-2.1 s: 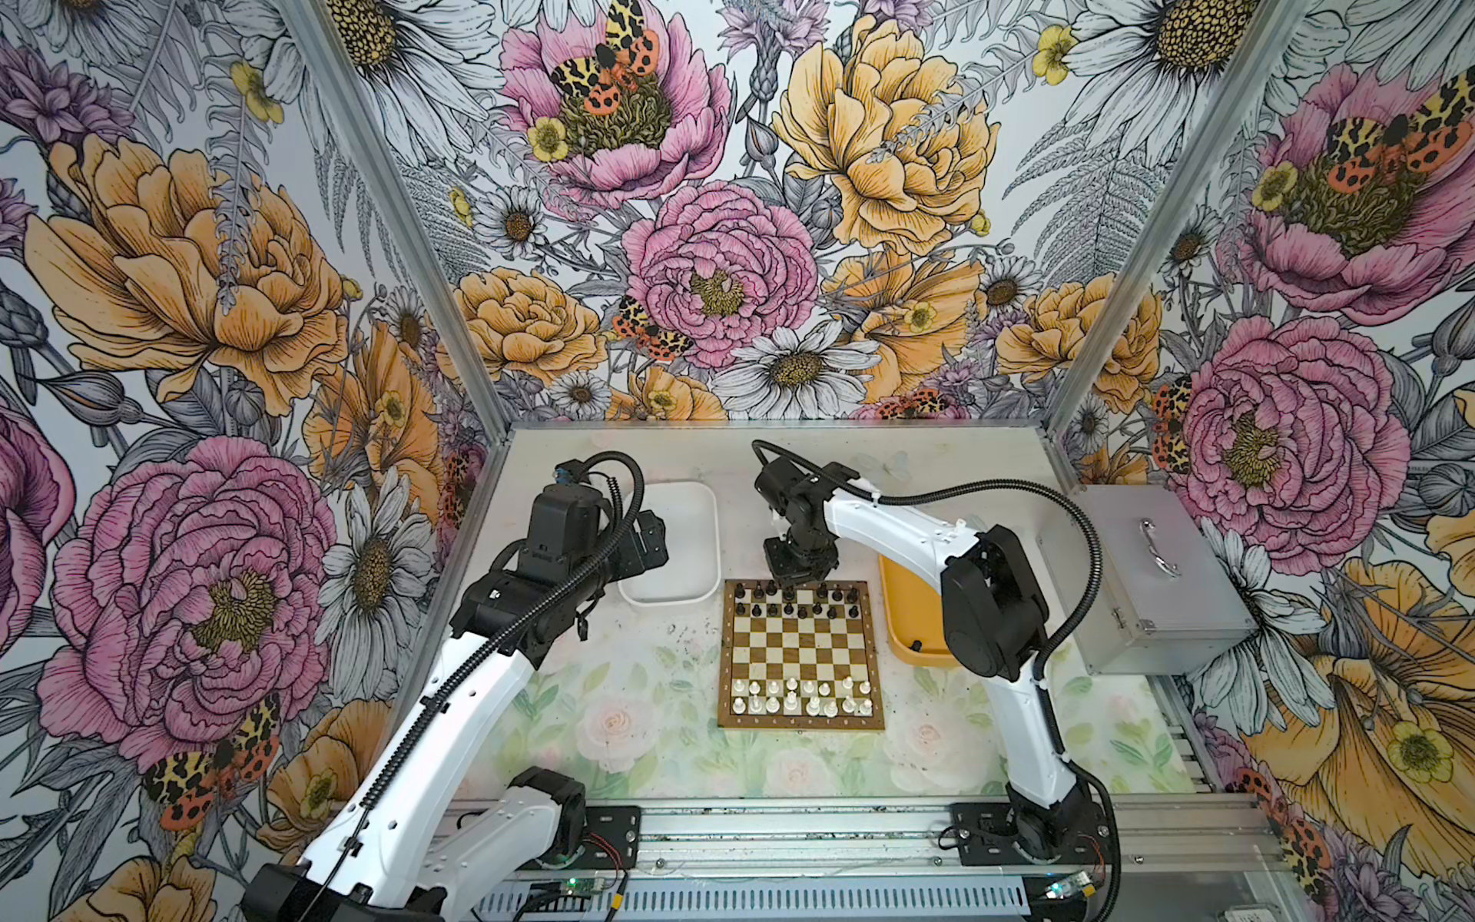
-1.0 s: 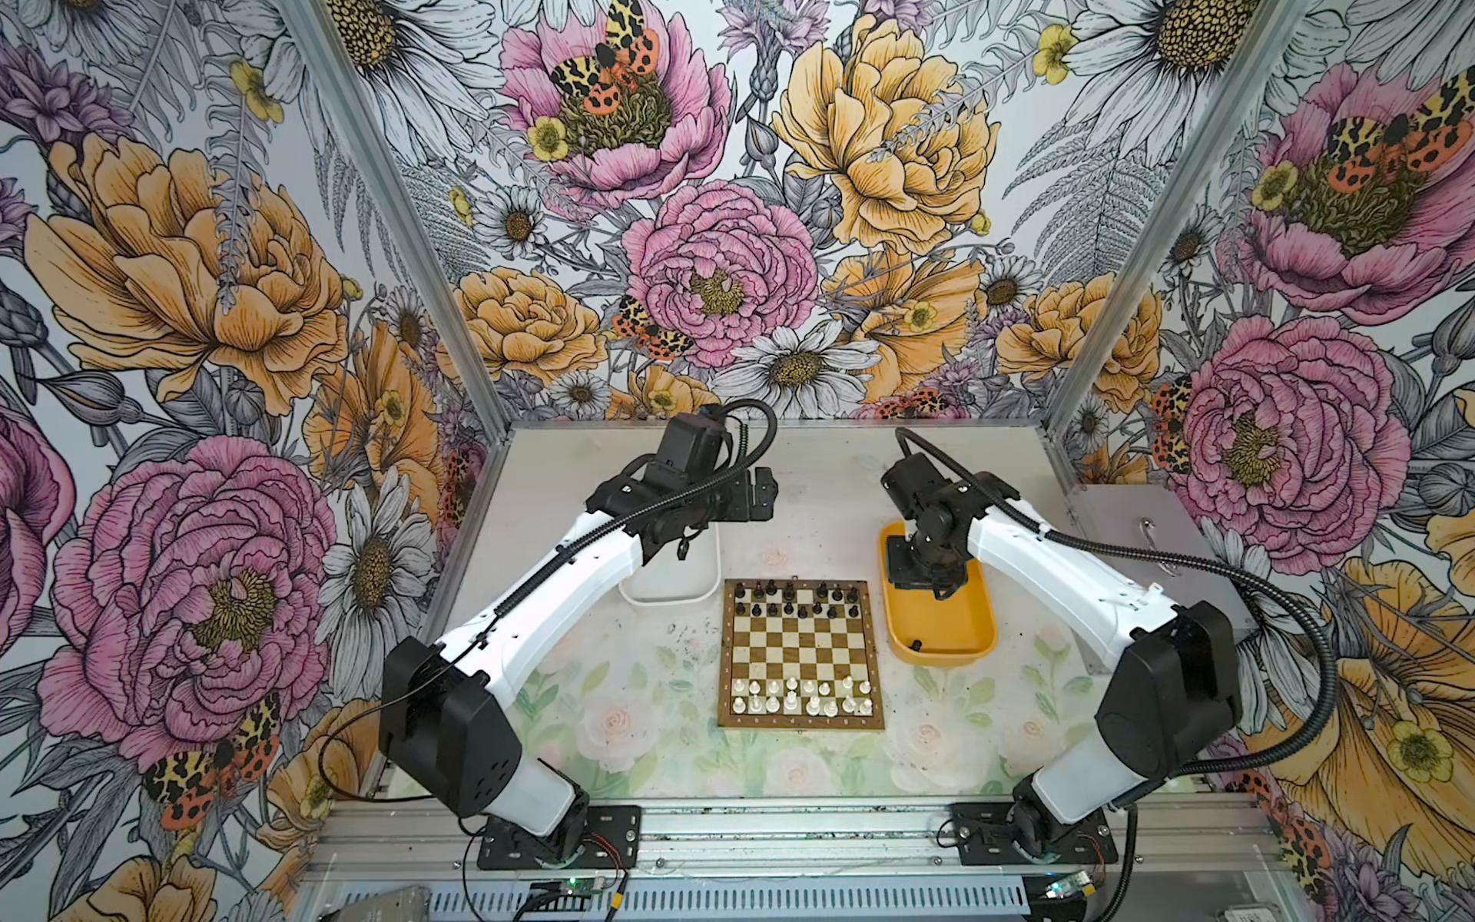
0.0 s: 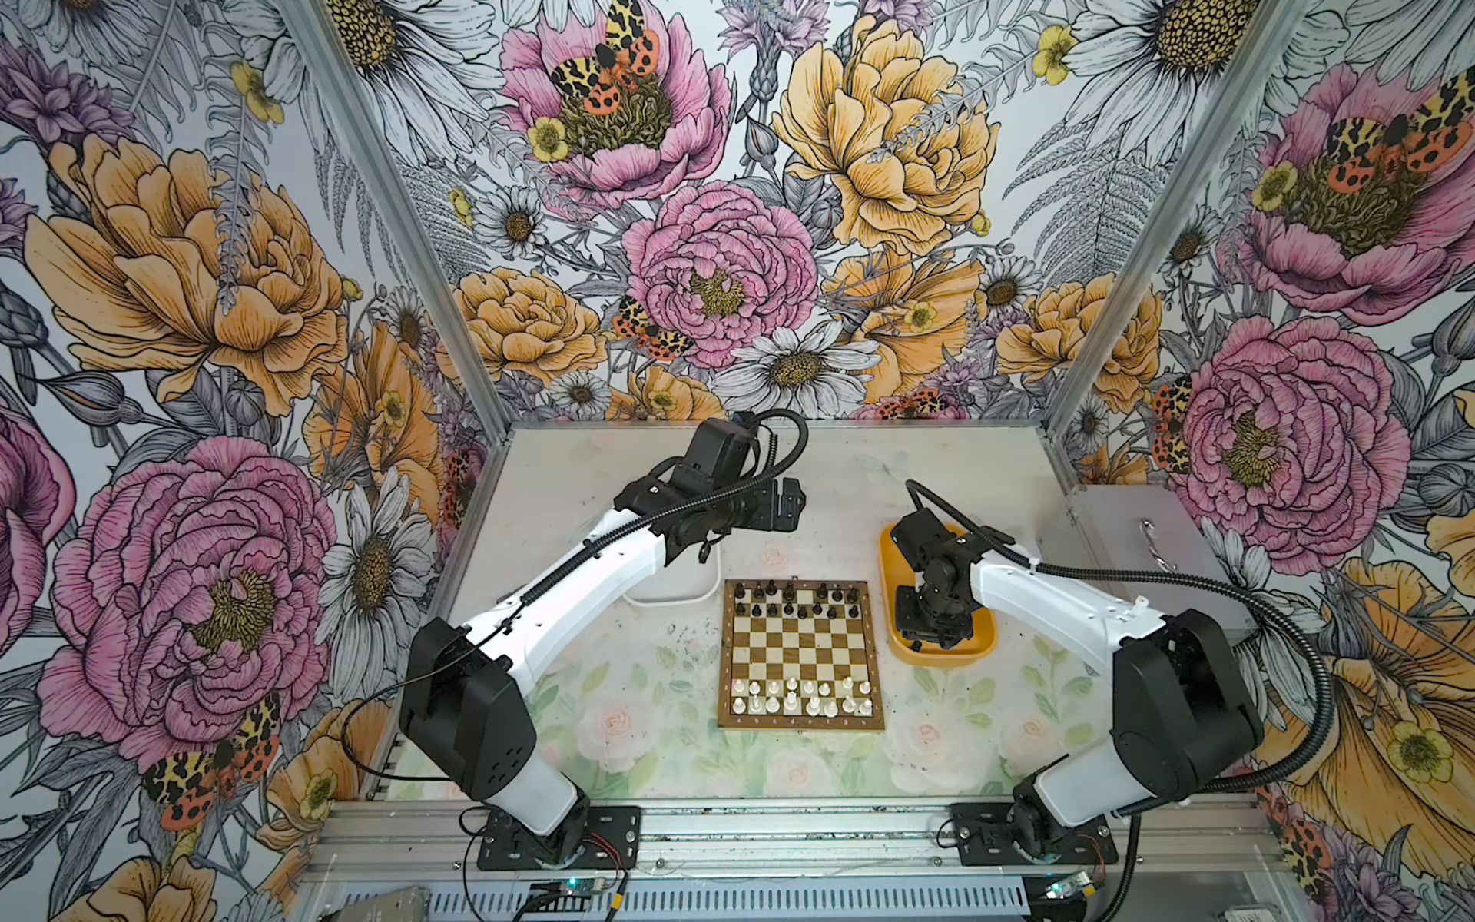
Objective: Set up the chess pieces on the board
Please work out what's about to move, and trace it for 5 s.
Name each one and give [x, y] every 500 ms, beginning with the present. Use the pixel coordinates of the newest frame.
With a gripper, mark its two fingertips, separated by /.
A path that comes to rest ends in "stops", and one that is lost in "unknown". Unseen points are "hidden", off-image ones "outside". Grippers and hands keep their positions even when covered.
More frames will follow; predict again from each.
black chess piece: [915, 643] [915, 643] [915, 643] [913, 635] [911, 622] [912, 606] [908, 576] [880, 539] [837, 544] [817, 568] [812, 580]
robot's left gripper: [746, 496]/[804, 501] [746, 495]/[804, 500] [744, 492]/[802, 497] [738, 489]/[796, 494] [726, 492]/[784, 495] [722, 494]/[780, 497] [705, 490]/[764, 490] [678, 493]/[738, 491] [637, 505]/[698, 498] [613, 521]/[674, 510] [595, 530]/[657, 517]
robot's right gripper: [909, 634]/[929, 637] [914, 643]/[928, 645] [918, 643]/[925, 644] [916, 623]/[921, 624] [919, 616]/[922, 617] [920, 603]/[921, 603] [916, 565]/[918, 565] [889, 528]/[891, 528] [846, 530]/[847, 530] [824, 554]/[826, 553] [815, 566]/[816, 566]

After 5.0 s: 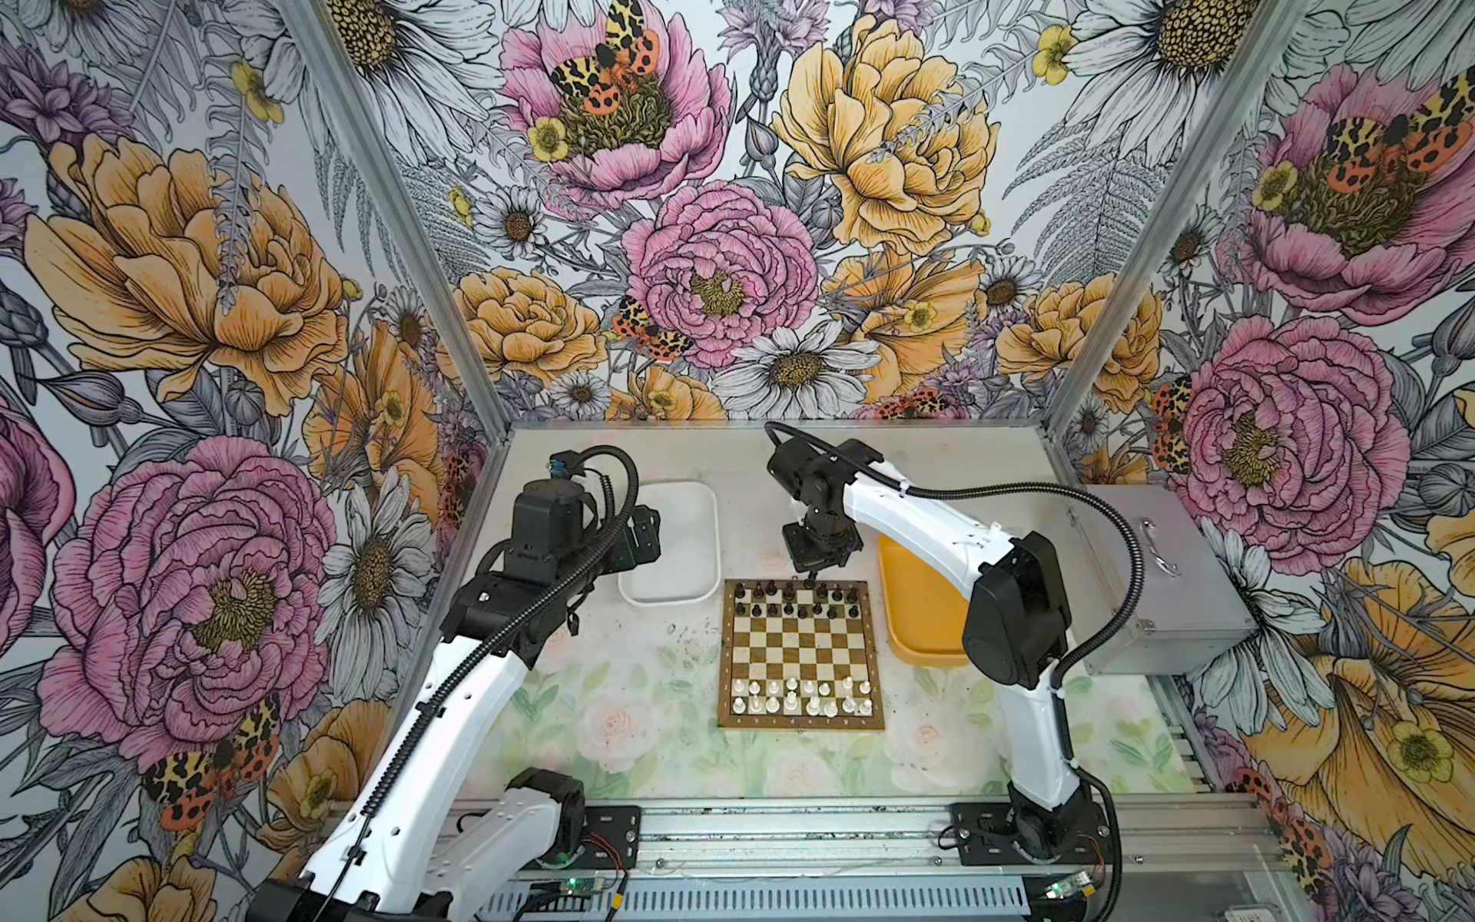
robot's left gripper: [595, 530]/[657, 517] [594, 533]/[656, 520] [592, 534]/[655, 520] [587, 533]/[649, 519] [587, 533]/[649, 518] [585, 533]/[647, 518] [564, 521]/[626, 504] [498, 549]/[562, 522] [485, 575]/[550, 548] [504, 570]/[564, 544] [519, 554]/[576, 533]
robot's right gripper: [815, 567]/[816, 566] [812, 572]/[814, 572] [811, 578]/[812, 578] [810, 579]/[811, 579] [806, 580]/[814, 578] [804, 580]/[818, 576] [773, 518]/[830, 504] [992, 489]/[1069, 494] [1017, 572]/[1094, 583] [1021, 519]/[1088, 535] [1004, 508]/[1064, 522]

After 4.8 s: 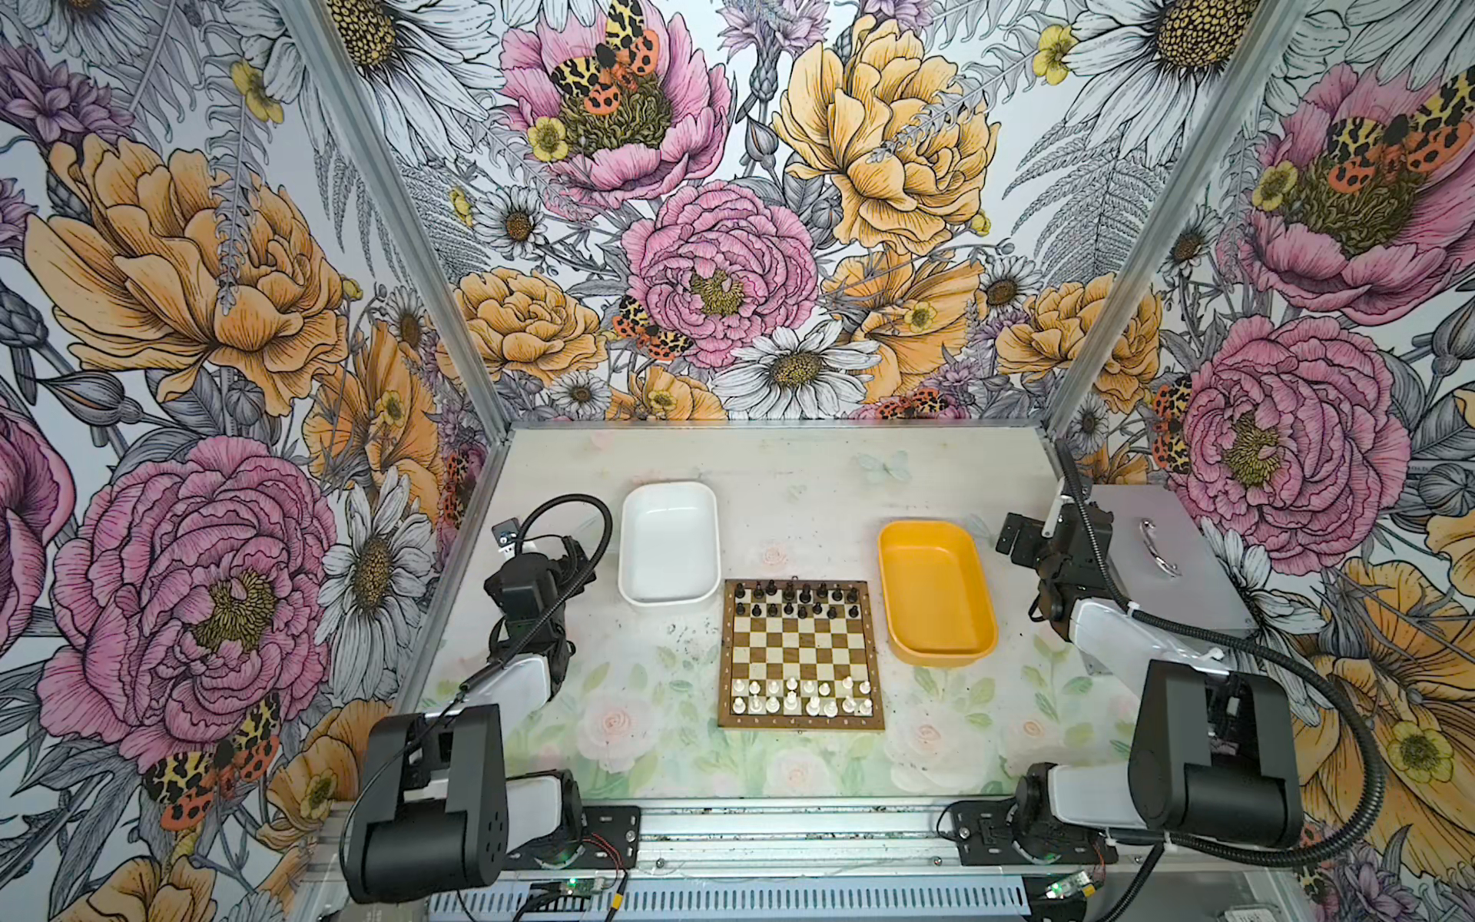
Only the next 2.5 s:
robot's left gripper: [515, 565]/[572, 541] [540, 553]/[597, 538] [542, 536]/[601, 524] stops
robot's right gripper: [1011, 518]/[1072, 534] [998, 493]/[1057, 503] [992, 503]/[1052, 510] [965, 541]/[1023, 547] stops

